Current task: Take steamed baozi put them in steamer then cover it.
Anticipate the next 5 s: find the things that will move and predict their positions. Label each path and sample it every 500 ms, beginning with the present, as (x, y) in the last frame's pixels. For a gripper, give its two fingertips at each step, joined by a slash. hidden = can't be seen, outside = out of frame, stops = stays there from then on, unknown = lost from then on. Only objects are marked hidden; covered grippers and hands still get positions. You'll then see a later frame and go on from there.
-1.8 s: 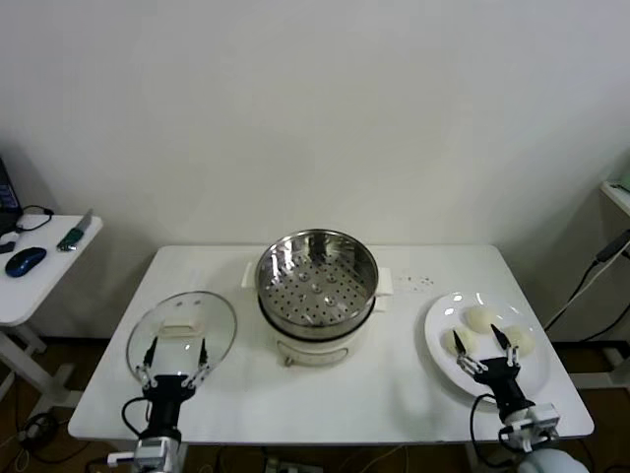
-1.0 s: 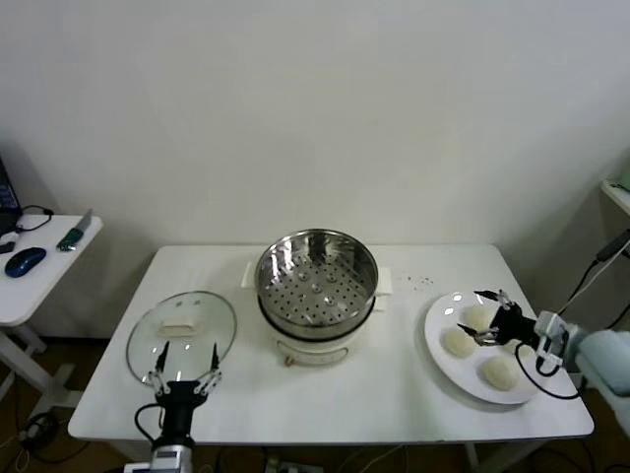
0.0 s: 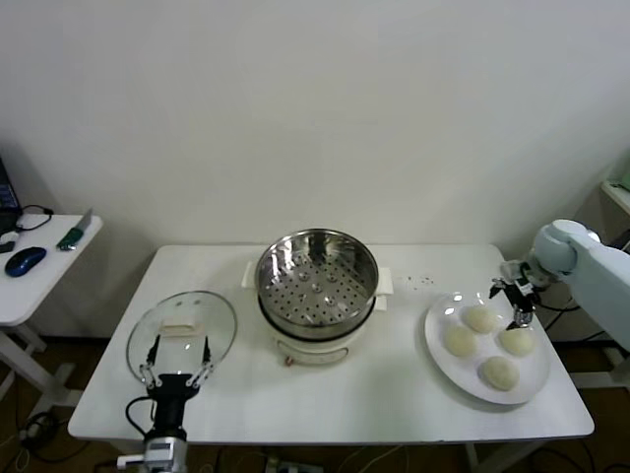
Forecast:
white baozi: (480, 318) (480, 318) (480, 318) (477, 314) (448, 265) (374, 223) (334, 237) (311, 260) stops
robot's right gripper: (493, 299)/(509, 331) (483, 301)/(499, 331) (475, 307)/(491, 336) (476, 306)/(488, 329) (442, 256)/(459, 277) (358, 213)/(384, 226) (301, 239)/(330, 242) (302, 262)/(330, 263) (302, 263)/(335, 264) (315, 232)/(350, 241) (394, 226)/(419, 252)

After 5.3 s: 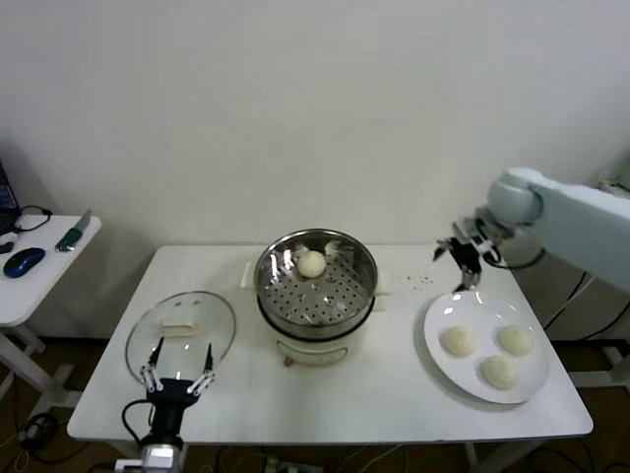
white baozi: (459, 341) (459, 341) (459, 341) (458, 340) (456, 310) (412, 262) (344, 230) (295, 266) (290, 289) (293, 292) (293, 293)
robot's left gripper: (162, 336)/(207, 341) (162, 340)/(207, 346) (164, 342)/(209, 349) (168, 342)/(213, 349) (168, 344)/(213, 351) (179, 337)/(223, 345) stops
robot's right gripper: (441, 267)/(458, 300) (463, 318)/(474, 352) (464, 325)/(473, 359) (458, 329)/(465, 358) (460, 307)/(467, 333) (425, 234)/(430, 259) (338, 218)/(342, 243) (294, 260)/(299, 284) (291, 278)/(297, 302) (294, 277)/(302, 306) (320, 254)/(330, 284)

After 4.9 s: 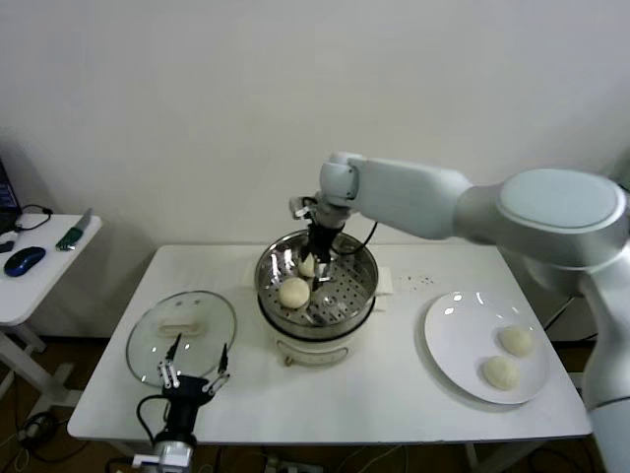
white baozi: (500, 371) (500, 371) (500, 371) (500, 371) (500, 371) (498, 370) (484, 340) (435, 289) (362, 267) (328, 288) (324, 307)
robot's left gripper: (180, 333)/(224, 342) (180, 334)/(224, 344) (177, 338)/(222, 347) (178, 344)/(222, 353) (178, 347)/(221, 356) (180, 347)/(223, 356) (181, 346)/(224, 355) (180, 347)/(224, 356) (178, 347)/(222, 356) stops
robot's right gripper: (309, 260)/(319, 290) (391, 261)/(405, 293) (464, 319)/(481, 355) (495, 349)/(511, 387) (501, 354)/(517, 391) (496, 358)/(510, 390) (485, 342)/(500, 370) (426, 256)/(451, 276) (342, 248)/(374, 255) (311, 293)/(344, 292) (314, 313)/(347, 309)

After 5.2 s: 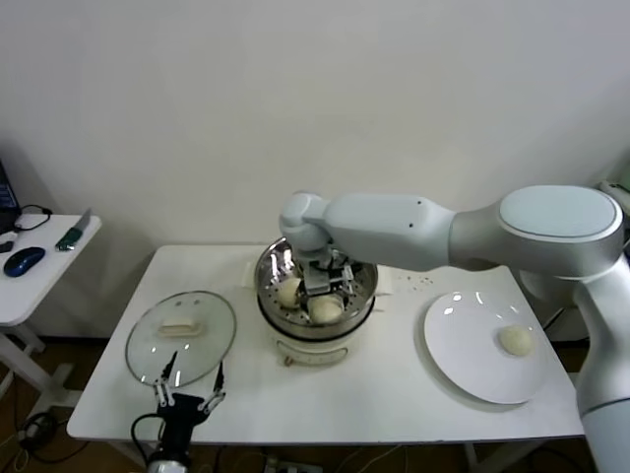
white baozi: (516, 340) (516, 340) (516, 340) (516, 340) (516, 340) (516, 340) (508, 325) (487, 289) (445, 263) (372, 249) (343, 259)
robot's left gripper: (177, 350)/(220, 360) (177, 348)/(221, 358) (178, 345)/(222, 354) (173, 348)/(217, 358) (173, 354)/(218, 364) (175, 355)/(219, 364) (174, 355)/(218, 364) (176, 353)/(220, 363) (188, 348)/(232, 359) (196, 346)/(239, 358) (194, 344)/(237, 356)
robot's right gripper: (312, 312)/(349, 308) (317, 287)/(355, 287) (378, 243)/(408, 267) (466, 284)/(484, 317) (504, 317)/(518, 351) (513, 322)/(526, 354) (517, 327)/(530, 357) (508, 312)/(518, 338) (444, 227)/(451, 252) (363, 216)/(370, 241) (344, 251)/(353, 274)

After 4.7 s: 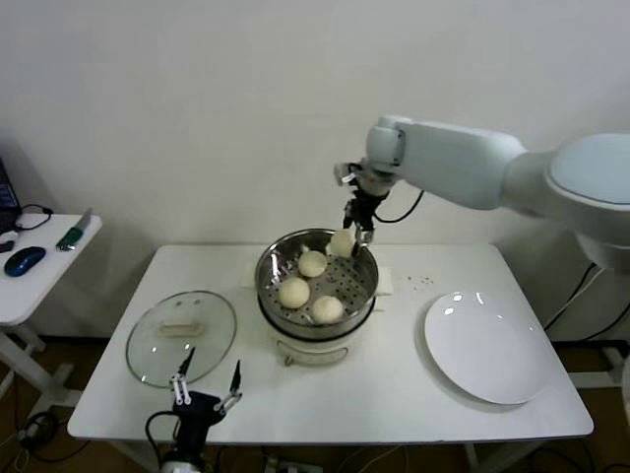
white baozi: (343, 243) (343, 269) (344, 276) stops
robot's left gripper: (195, 347)/(238, 359) (195, 343)/(238, 355) (195, 344)/(238, 356) (193, 340)/(236, 352) (182, 332)/(225, 345) (169, 319)/(211, 333) (170, 306)/(201, 327) (184, 306)/(195, 331) (182, 308)/(183, 332) (175, 300)/(175, 325) (177, 294)/(178, 318)
robot's right gripper: (349, 231)/(357, 255) (346, 259)/(355, 282) (348, 261)/(359, 288) (344, 234)/(355, 263) (348, 207)/(345, 242) (388, 193)/(364, 221) (437, 225)/(404, 241) (479, 274)/(443, 282) (493, 292)/(456, 299) (491, 299)/(454, 308) (484, 307)/(448, 318)

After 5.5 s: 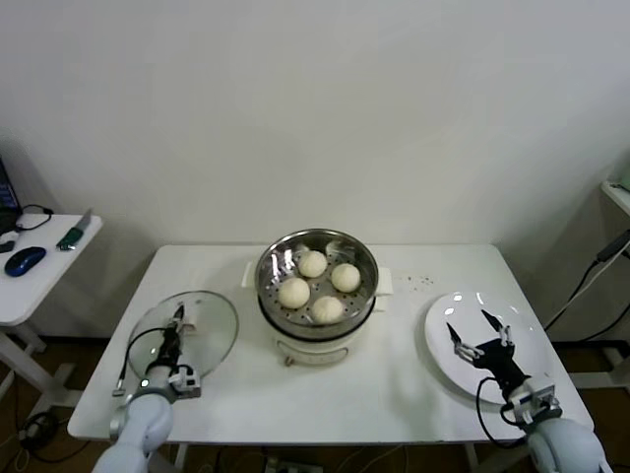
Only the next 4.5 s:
glass lid with cream handle: (183, 337) (172, 332) (156, 319) (151, 301) (205, 289) (258, 278) (303, 269) (314, 273) (319, 276) (318, 277)
robot's left gripper: (182, 303)/(183, 313) (177, 303)/(177, 305) (157, 287)/(158, 289) (137, 261)/(139, 264) (196, 249)/(197, 251) (262, 235)/(262, 238) (304, 231)/(304, 233) (318, 236)/(318, 238) stops
robot's right gripper: (483, 312)/(447, 324) (484, 309)/(449, 321) (485, 305)/(450, 317) (483, 298)/(447, 310) (473, 291)/(438, 303) (478, 291)/(443, 303) (488, 295)/(453, 306) (493, 297)/(457, 308) stops

